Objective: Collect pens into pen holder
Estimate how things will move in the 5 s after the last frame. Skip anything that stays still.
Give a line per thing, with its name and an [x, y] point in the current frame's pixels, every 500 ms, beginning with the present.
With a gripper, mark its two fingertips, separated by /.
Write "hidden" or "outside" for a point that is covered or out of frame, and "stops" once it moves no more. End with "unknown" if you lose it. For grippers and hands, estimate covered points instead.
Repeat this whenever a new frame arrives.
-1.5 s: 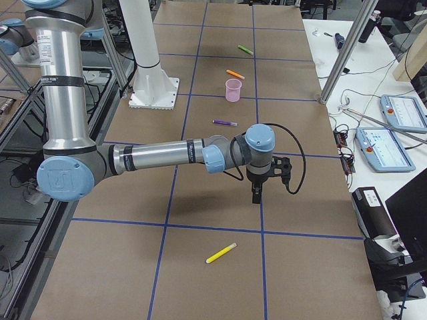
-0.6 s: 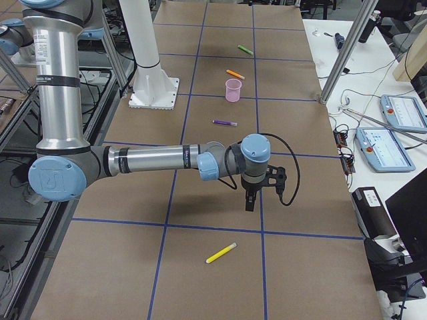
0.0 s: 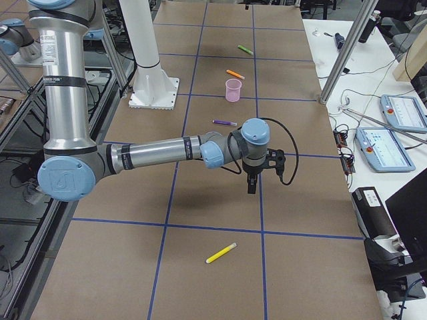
robot's right gripper: [252, 171]/[252, 191] [248, 174]/[248, 194] [236, 201]/[243, 221] [227, 228]/[239, 248] [222, 239]/[232, 258] [221, 243]/[229, 260] [220, 244]/[228, 260] [221, 242]/[229, 257] [220, 245]/[228, 259] stops

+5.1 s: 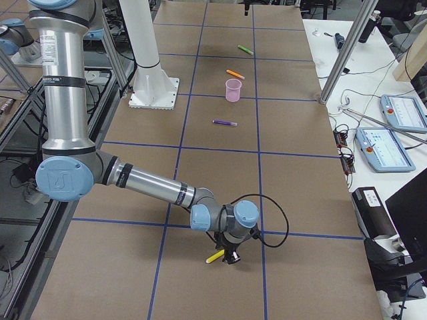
yellow pen: [221, 253] [231, 239] [242, 224] [251, 203] [254, 162] [257, 122] [255, 96] [248, 88] [241, 81] [236, 81] [233, 89]
robot's left gripper: [245, 11]/[245, 17] [245, 11]/[245, 17] [246, 11]/[245, 17] [247, 12]/[246, 17] [246, 20]/[245, 24] [248, 25]/[246, 29] [247, 29]/[244, 33] [247, 31]/[243, 35] [247, 35]/[243, 40] [246, 38]/[242, 43] [244, 46]/[239, 51]
robot's right gripper: [218, 248]/[224, 260] [220, 252]/[222, 256] [231, 237]/[233, 241] [254, 201]/[255, 205] [262, 153]/[262, 156] [260, 118]/[260, 121] [251, 84]/[251, 87] [236, 73]/[236, 75] [237, 73]/[236, 76] [239, 76]/[239, 79] [239, 72]/[237, 83]

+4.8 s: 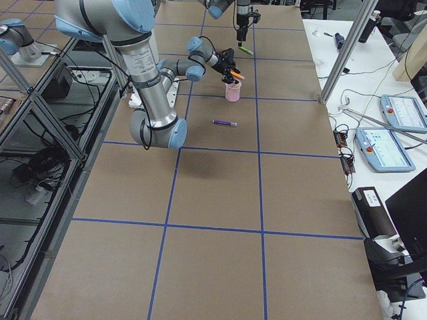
orange pen: [235, 75] hidden hidden hidden hidden hidden hidden hidden hidden [243, 69] hidden
robot's left gripper: [244, 43]/[240, 47] [245, 57]/[241, 62] [243, 67]/[239, 73] [240, 71]/[237, 76] [237, 74]/[234, 78] [237, 75]/[234, 78] [236, 76]/[235, 77] [240, 70]/[239, 71] [246, 65]/[244, 67] [241, 73]/[240, 75] [240, 75]/[238, 77]
robot's right gripper: [239, 75]/[238, 82] [238, 72]/[237, 86] [242, 80]/[241, 95] [243, 84]/[242, 99] [243, 85]/[242, 100] [243, 85]/[242, 100] [244, 85]/[242, 100] [245, 88]/[243, 103] [246, 93]/[244, 108] [249, 95]/[247, 110] [249, 97]/[247, 112]

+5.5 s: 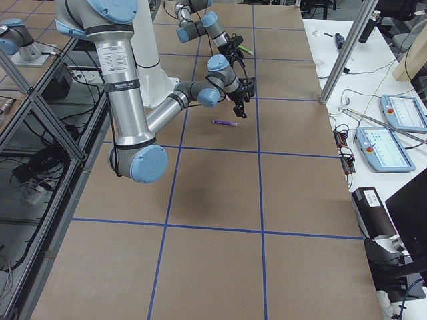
purple pen: [225, 123] [225, 123] [225, 123] [225, 123] [225, 123] [225, 123] [227, 120] [230, 116] [233, 109] [238, 94] [244, 79]
robot's left gripper: [243, 69]/[236, 78] [247, 64]/[244, 72] [252, 60]/[248, 68] [251, 60]/[248, 68] [251, 60]/[247, 69] [250, 61]/[247, 69] [250, 61]/[247, 69] [251, 60]/[247, 68] [250, 56]/[246, 64] [251, 45]/[246, 52] [251, 41]/[246, 48]
robot's right gripper: [247, 103]/[245, 117] [238, 106]/[236, 118] [235, 108]/[235, 119] [234, 112]/[233, 122] [232, 115]/[230, 124] [228, 117]/[226, 125] [226, 121]/[225, 126] [226, 122]/[226, 124] [236, 107]/[235, 109] [247, 85]/[246, 88] [249, 77]/[248, 79]

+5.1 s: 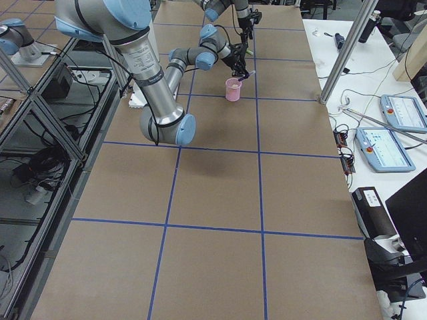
purple pen: [245, 76] [238, 84] hidden hidden hidden hidden hidden hidden hidden hidden hidden
robot's left gripper: [251, 41]/[247, 48] [251, 40]/[247, 48] [254, 36]/[248, 44] [253, 36]/[247, 41] [251, 42]/[244, 46] [249, 47]/[241, 52] [248, 50]/[241, 54] stops
robot's right gripper: [247, 76]/[247, 78] [241, 74]/[240, 77] [240, 68]/[237, 79] [251, 81]/[247, 95] [254, 95]/[251, 110] stops

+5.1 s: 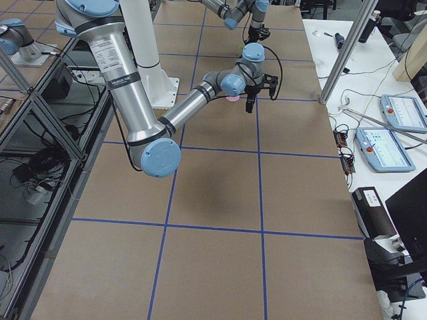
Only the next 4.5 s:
green pen: [248, 49] [249, 49] [243, 61] hidden hidden hidden [234, 85] stops
robot's left gripper: [249, 52]/[247, 52] [251, 50]/[249, 51] [245, 62]/[243, 64] [240, 73]/[239, 75] [242, 77]/[240, 79] [249, 59]/[241, 68] [256, 30]/[250, 36] [250, 10]/[249, 16] outside/[244, 2] outside
robot's right gripper: [253, 97]/[250, 112] [256, 100]/[252, 115] [258, 106]/[254, 121] [258, 109]/[254, 124] [258, 110]/[254, 125] [259, 115]/[255, 130] [263, 135]/[262, 152] [261, 162]/[262, 182] [259, 175]/[259, 197] [257, 182]/[257, 204]

